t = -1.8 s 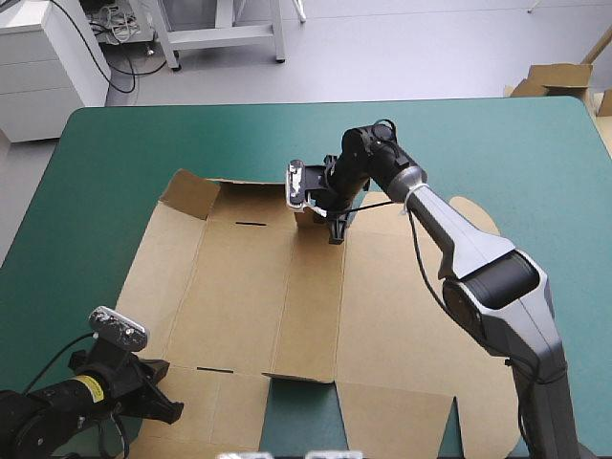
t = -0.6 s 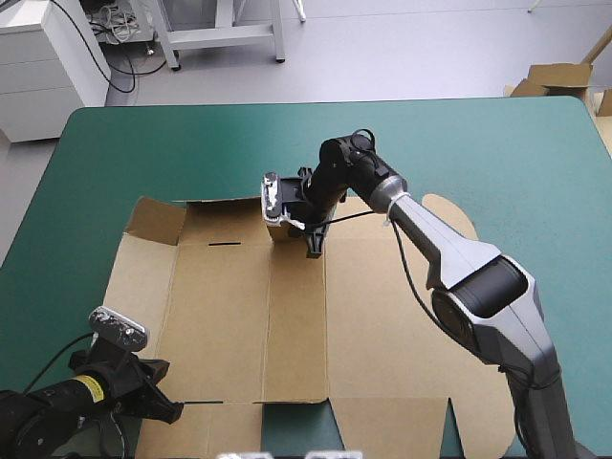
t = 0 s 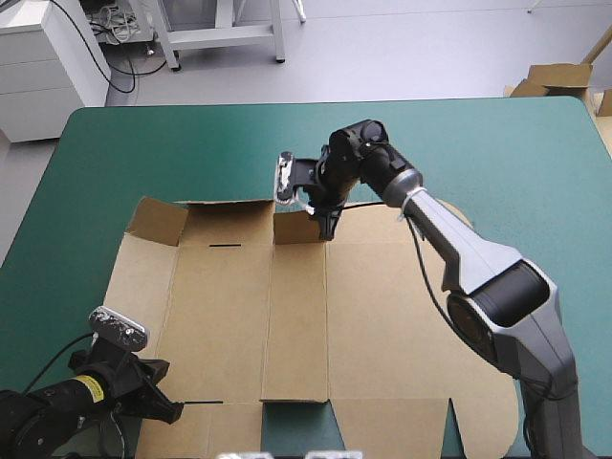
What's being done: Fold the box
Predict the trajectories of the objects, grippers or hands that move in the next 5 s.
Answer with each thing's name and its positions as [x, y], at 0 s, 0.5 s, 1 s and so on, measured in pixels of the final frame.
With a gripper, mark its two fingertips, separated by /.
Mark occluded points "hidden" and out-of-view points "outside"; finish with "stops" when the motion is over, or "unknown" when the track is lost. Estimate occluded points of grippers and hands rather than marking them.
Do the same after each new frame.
left gripper: [165, 362]/[167, 368] [165, 362]/[167, 368] [165, 362]/[167, 368] [164, 358]/[166, 364] [158, 324]/[160, 329] [155, 249]/[158, 255] [95, 250]/[93, 267] [34, 251]/[27, 280] [49, 278]/[41, 301] [76, 306]/[67, 318] [118, 333]/[103, 331]
right gripper: [314, 219]/[316, 200] [523, 127]/[539, 121] [557, 243]/[569, 240] [579, 341]/[588, 340] [577, 342]/[586, 341] [576, 342]/[584, 341] [575, 342]/[584, 341] [575, 342]/[583, 341] [574, 341]/[582, 340] [573, 340]/[581, 339] [569, 340]/[577, 339]

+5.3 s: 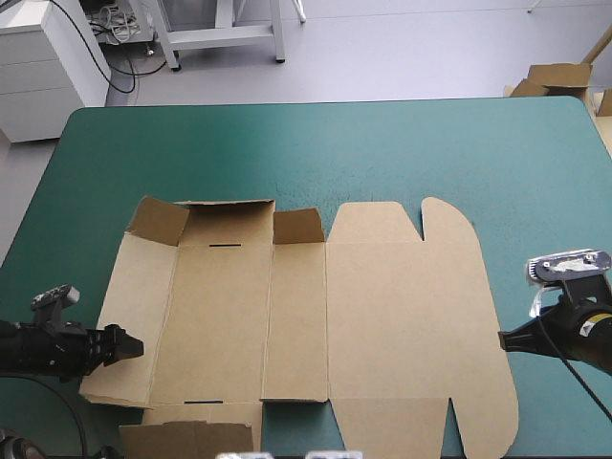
brown cardboard box: [304, 330] [306, 329] [304, 326] [302, 312] [313, 302] [365, 307] [387, 313] stops
left gripper: [142, 347]/[121, 345] [144, 351]/[136, 350] [143, 323]/[137, 331] [141, 271]/[134, 274] [187, 239]/[182, 237] [269, 207]/[266, 202] [330, 199]/[328, 193] [336, 204]/[335, 197] stops
right gripper: [561, 340]/[570, 339] [561, 340]/[570, 339] [561, 340]/[570, 339] [561, 340]/[570, 339] [561, 340]/[570, 339] [561, 340]/[570, 339] [561, 340]/[570, 339] [560, 337]/[569, 335] [557, 334]/[569, 332] [523, 342]/[587, 332] [506, 322]/[573, 316]

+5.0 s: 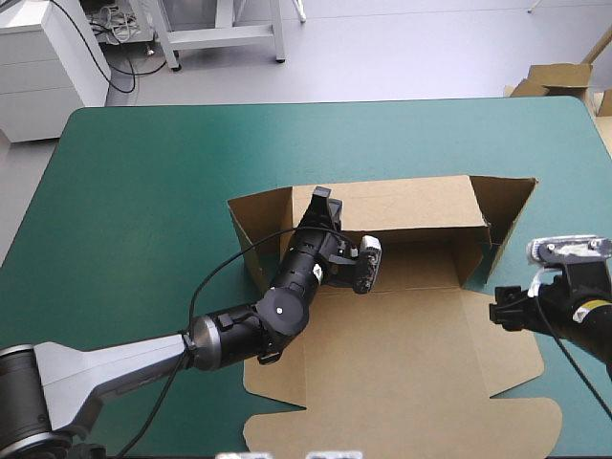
right gripper: [506, 323]/[573, 317] [505, 168]/[566, 161] [490, 169]/[546, 164] [492, 183]/[547, 178] [496, 210]/[546, 204] [493, 248]/[540, 241] [481, 257]/[519, 249] [470, 265]/[497, 257] [442, 254]/[469, 247] [445, 250]/[459, 247] [446, 244]/[458, 242]

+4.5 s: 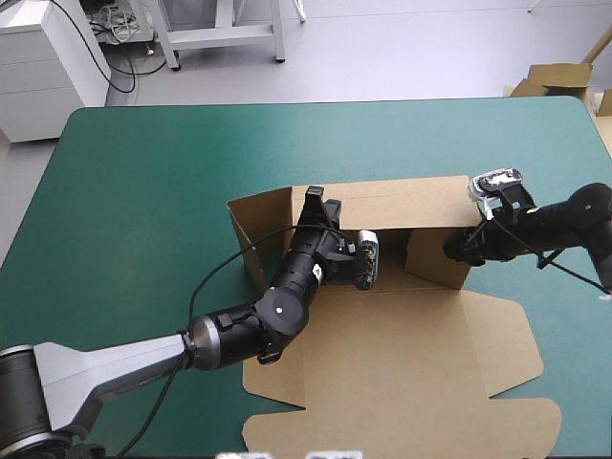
brown cardboard box: [383, 318] [379, 319] [375, 320] [363, 321] [350, 323] [363, 319] [368, 316] [365, 315] [365, 315] [363, 308] [361, 292]
left gripper: [334, 208]/[334, 201] [329, 207]/[329, 200] [324, 206]/[324, 199] [342, 222]/[341, 212] [377, 250]/[374, 234] [245, 219]/[210, 195] [158, 209]/[125, 189] [122, 218]/[115, 210] [135, 229]/[129, 222] [139, 233]/[133, 225] [149, 229]/[143, 222]
right gripper: [446, 250]/[459, 247] [447, 244]/[458, 242] [447, 238]/[456, 236] [442, 241]/[451, 239] [440, 246]/[450, 246] [431, 222]/[440, 221] [425, 197]/[446, 196] [420, 183]/[458, 180] [418, 207]/[440, 205] [420, 208]/[431, 205] [429, 191]/[439, 188]

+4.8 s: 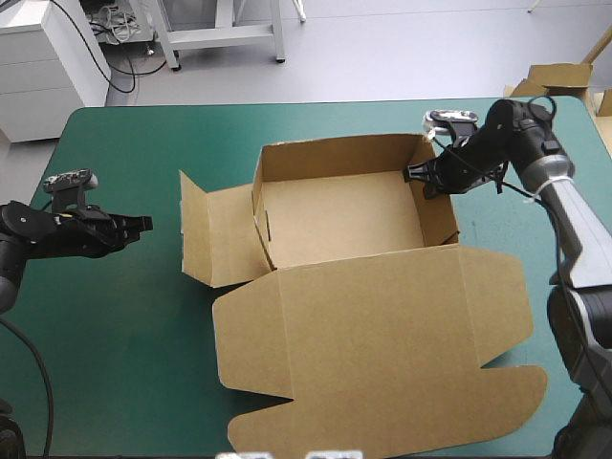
brown cardboard box: [362, 297] [359, 282] [355, 266] [336, 285] [301, 303] [284, 312] [282, 315] [287, 317] [317, 318] stops
left gripper: [140, 234]/[134, 227] [165, 221]/[159, 215] [190, 207]/[185, 204] [205, 205]/[190, 215] [204, 223]/[185, 233] [196, 251]/[176, 255] [192, 252]/[175, 255] [196, 250]/[183, 252] [239, 240]/[229, 240] [254, 240]/[232, 237] [269, 218]/[222, 211]
right gripper: [427, 196]/[437, 193] [432, 182]/[441, 180] [436, 167]/[446, 166] [398, 182]/[408, 180] [354, 197]/[364, 195] [331, 205]/[340, 203] [336, 212]/[346, 210] [348, 219]/[358, 217] [388, 224]/[398, 223] [388, 229]/[406, 226] [380, 218]/[416, 212]

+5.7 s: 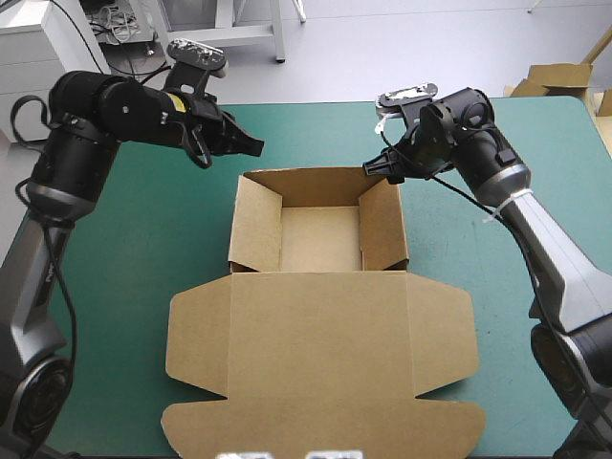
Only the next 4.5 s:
brown cardboard box: [321, 318] [321, 318] [374, 302] [429, 286] [474, 276] [511, 272] stops
left gripper: [241, 148]/[204, 136] [189, 257]/[152, 238] [170, 308]/[131, 287] [152, 357]/[110, 335] [141, 385]/[98, 363] [136, 396]/[92, 373] [142, 387]/[99, 365] [149, 384]/[106, 363] [155, 382]/[111, 361] [155, 382]/[111, 361]
right gripper: [394, 182]/[432, 175] [382, 205]/[416, 197] [442, 204]/[467, 199] [504, 202]/[519, 200] outside outside outside outside [549, 350]/[582, 347] [534, 367]/[571, 365]

